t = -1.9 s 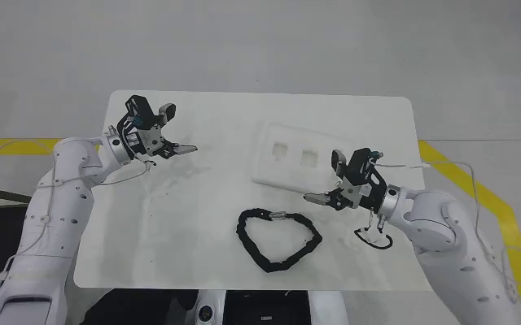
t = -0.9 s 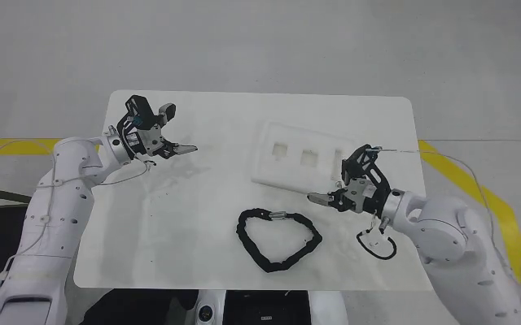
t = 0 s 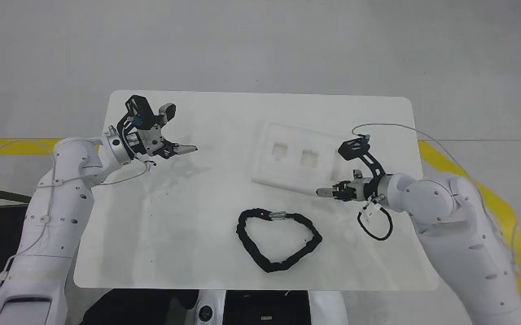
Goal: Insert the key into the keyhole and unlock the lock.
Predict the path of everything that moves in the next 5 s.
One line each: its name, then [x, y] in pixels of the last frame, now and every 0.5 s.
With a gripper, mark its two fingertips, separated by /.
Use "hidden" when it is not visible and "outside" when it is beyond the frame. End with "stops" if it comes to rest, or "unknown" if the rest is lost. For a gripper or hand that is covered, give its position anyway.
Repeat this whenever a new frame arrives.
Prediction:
robot's left gripper: [175, 107]/[197, 151] [175, 107]/[197, 151] [175, 107]/[197, 151] [175, 107]/[197, 151] [175, 107]/[197, 151] [175, 107]/[197, 151] [175, 107]/[197, 151] [175, 107]/[197, 151] [175, 107]/[197, 151] [176, 110]/[198, 154] [218, 141]/[227, 194]
robot's right gripper: [315, 194]/[350, 179] [320, 192]/[346, 183] [326, 189]/[344, 184] [333, 186]/[341, 184] [339, 181]/[340, 181] [347, 178]/[348, 178] [344, 172]/[345, 172] [326, 180]/[327, 180] [331, 186]/[332, 186] stops

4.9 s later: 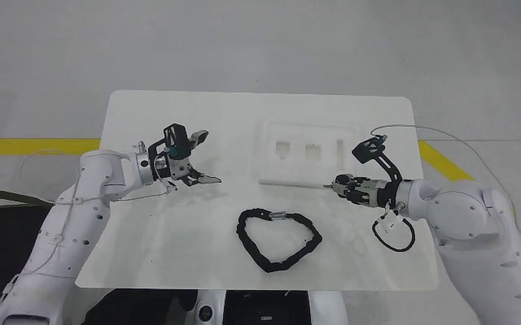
black chain lock: [278, 238] [278, 238] [278, 238] [278, 238] [278, 238] [278, 238] [278, 239] [275, 232] [270, 222] [267, 220] [266, 220]
small metal key: [331, 186] [331, 186] [331, 186] [331, 186] [331, 186] [331, 186] [331, 186] [331, 186] [313, 190] [287, 197] [284, 195]
robot's left gripper: [207, 133]/[220, 184] [249, 170]/[247, 226] [267, 190]/[256, 244] [275, 195]/[264, 246] [279, 200]/[270, 238] [278, 207]/[274, 226] [277, 214]/[277, 216] [272, 199]/[272, 202] [268, 189]/[269, 191] [263, 188]/[264, 191] [261, 188]/[262, 190]
robot's right gripper: [331, 186]/[332, 186] [331, 186]/[332, 186] [331, 186]/[332, 186] [331, 186]/[332, 186] [331, 186]/[332, 186] [331, 186]/[332, 186] [331, 186]/[332, 186] [330, 186]/[331, 186] [313, 190]/[313, 190] [287, 198]/[288, 197] [283, 194]/[283, 194]

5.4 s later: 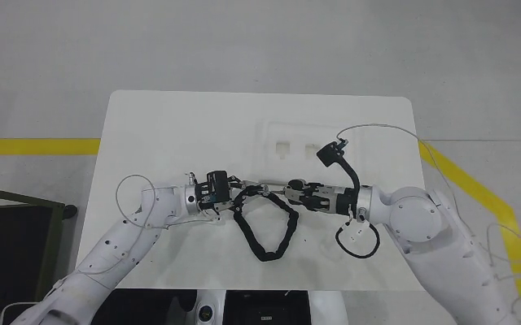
small metal key: [281, 193] [284, 199] [276, 199] [274, 198] [273, 196] [272, 192] [271, 191] [272, 188] stops
robot's right gripper: [283, 192]/[283, 192] [286, 199]/[287, 198] [279, 201]/[279, 201] [273, 200]/[273, 200] [274, 196]/[275, 195] [273, 191]/[274, 191] [272, 190]/[272, 190] stops

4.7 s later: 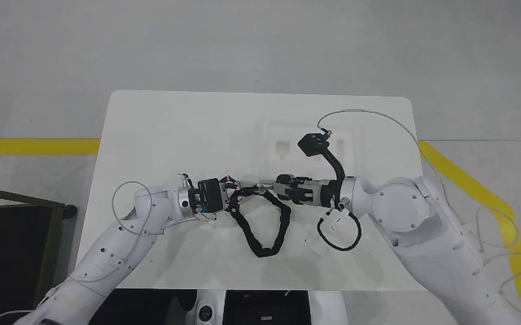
robot's right gripper: [272, 187]/[272, 187] [271, 186]/[271, 186] [270, 186]/[271, 186] [269, 185]/[269, 185] [267, 182]/[267, 182] [265, 183]/[266, 182] [261, 180]/[286, 173] [285, 175]/[294, 167] [287, 165]/[287, 164] [279, 161]/[279, 161] [272, 163]/[272, 163]

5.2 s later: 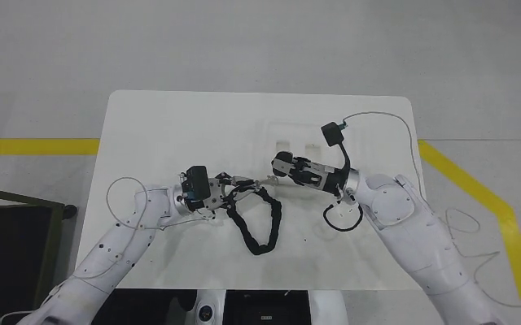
robot's right gripper: [270, 163]/[270, 162] [276, 157]/[276, 157] [275, 168]/[275, 168] [270, 165]/[270, 165] [273, 163]/[273, 163] [268, 165]/[268, 165] [267, 161]/[268, 161] [266, 166]/[266, 166] [274, 158]/[274, 158] [282, 170]/[282, 170] [286, 192]/[293, 152]

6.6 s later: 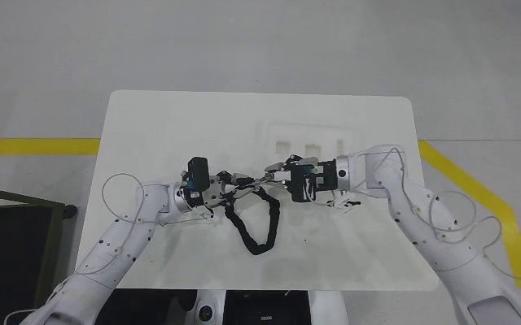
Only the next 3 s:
black chain lock: [252, 214] [253, 214] [252, 214] [248, 214] [241, 210] [233, 207] [227, 205]
small metal key: [266, 178] [266, 178] [265, 178] [253, 173] [244, 167] [235, 161] [227, 156]
robot's left gripper: [255, 182]/[255, 185] [255, 182]/[255, 185] [254, 182]/[255, 185] [242, 180]/[243, 182] [204, 163]/[205, 165] [208, 167]/[209, 169] [204, 151]/[219, 182]
robot's right gripper: [265, 181]/[265, 176] [261, 181]/[261, 180] [258, 179]/[258, 178] [269, 204]/[270, 155] [285, 212]/[289, 151] [291, 212]/[297, 152] [292, 209]/[297, 152]

